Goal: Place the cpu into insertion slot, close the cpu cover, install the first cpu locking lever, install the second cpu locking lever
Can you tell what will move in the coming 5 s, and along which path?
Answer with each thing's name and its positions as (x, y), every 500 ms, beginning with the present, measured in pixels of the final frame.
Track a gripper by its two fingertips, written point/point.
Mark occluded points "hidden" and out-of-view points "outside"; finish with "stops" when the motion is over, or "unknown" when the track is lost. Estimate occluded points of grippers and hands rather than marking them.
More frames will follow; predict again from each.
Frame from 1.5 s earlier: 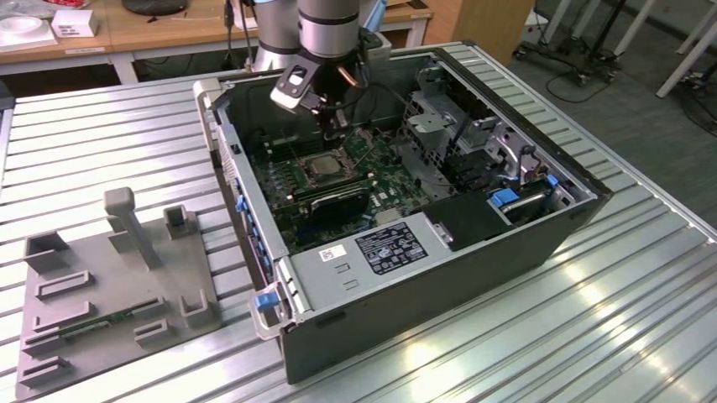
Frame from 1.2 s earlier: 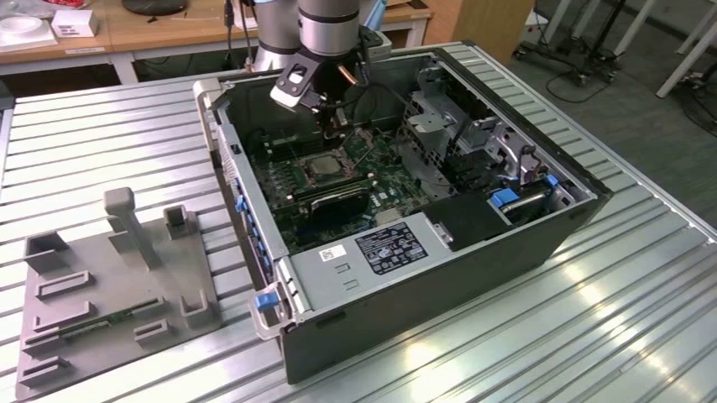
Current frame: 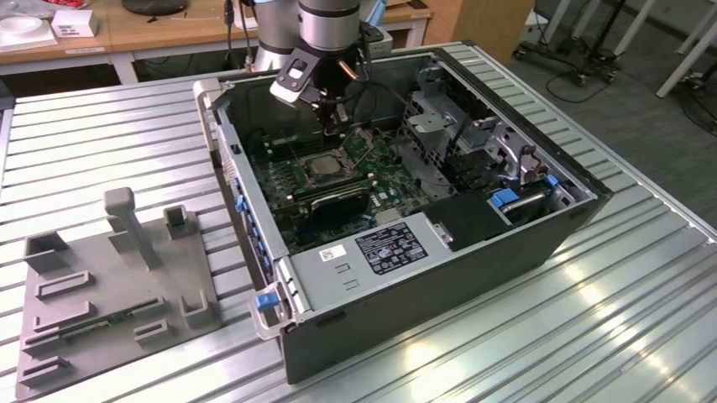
gripper: (331, 145)/(331, 145) (331, 144)/(331, 144) (331, 143)/(331, 143) (333, 143)/(333, 142) (337, 142)/(337, 141) (342, 140)/(342, 140) (348, 139)/(348, 139) (349, 138)/(349, 138) (350, 137)/(349, 137) (354, 136)/(354, 136) (360, 134)/(360, 134)

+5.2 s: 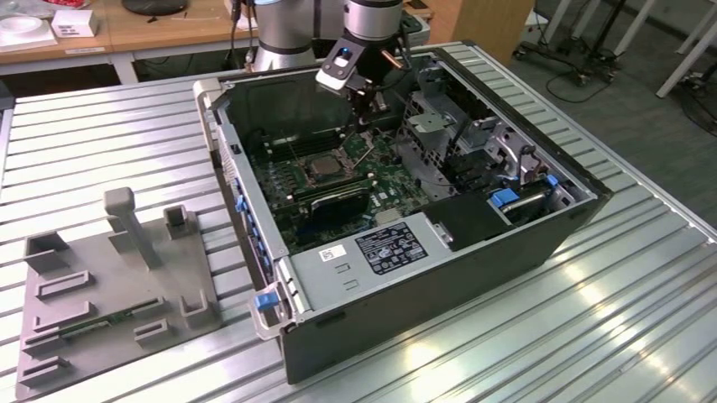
gripper: (363, 134)/(363, 133) (369, 132)/(369, 132) (369, 132)/(369, 132) (369, 132)/(369, 132) (375, 131)/(375, 130) (379, 130)/(379, 129) stops

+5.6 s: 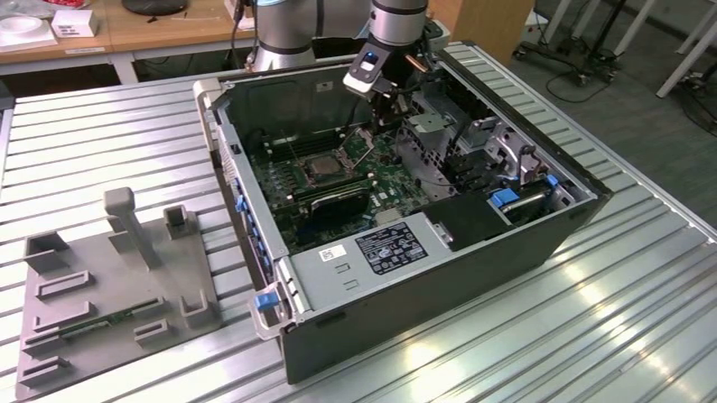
gripper: (382, 133)/(382, 133) (381, 134)/(381, 134) (381, 135)/(381, 135) (381, 135)/(381, 135) (380, 135)/(380, 135) (378, 136)/(378, 136) (376, 137)/(376, 136) (374, 137)/(374, 137) (370, 138)/(370, 138) (364, 141)/(364, 141) (358, 144)/(358, 144)

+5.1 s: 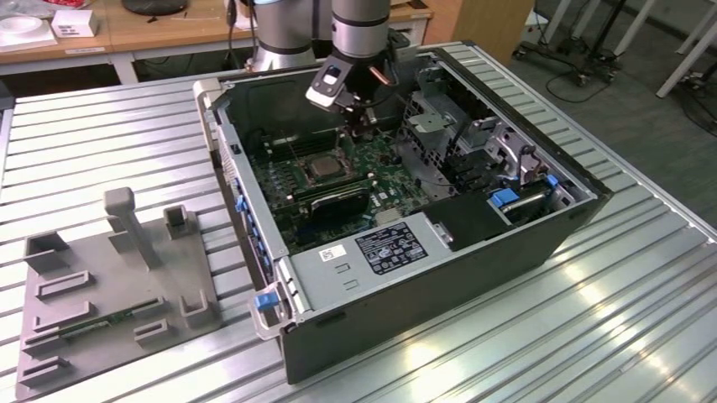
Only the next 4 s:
metal CPU socket cover: (342, 147) (331, 159) (324, 167) stops
gripper: (357, 145)/(357, 144) (351, 147)/(351, 147) (350, 148)/(350, 147) (346, 149)/(346, 149) stops

